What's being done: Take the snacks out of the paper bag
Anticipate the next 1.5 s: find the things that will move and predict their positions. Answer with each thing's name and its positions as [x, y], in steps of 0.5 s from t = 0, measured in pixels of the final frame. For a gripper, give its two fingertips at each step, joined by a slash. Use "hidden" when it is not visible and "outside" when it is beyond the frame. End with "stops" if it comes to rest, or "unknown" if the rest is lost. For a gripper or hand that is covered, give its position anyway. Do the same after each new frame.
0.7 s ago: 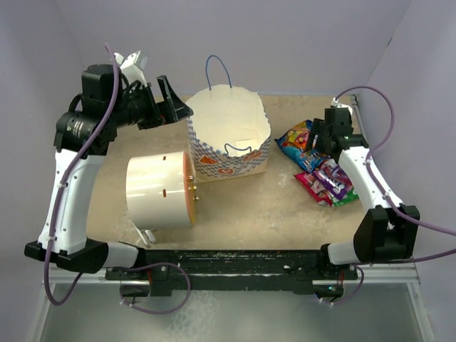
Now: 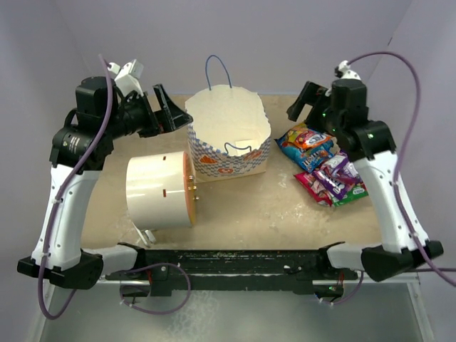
robot's left gripper: [170, 123]/[191, 118] [141, 131]/[165, 135] [133, 132]/[158, 134] [133, 134]/[158, 136]
robot's right gripper: [289, 110]/[315, 120] [345, 124]/[374, 128] [333, 130]/[363, 134] [335, 129]/[365, 134]

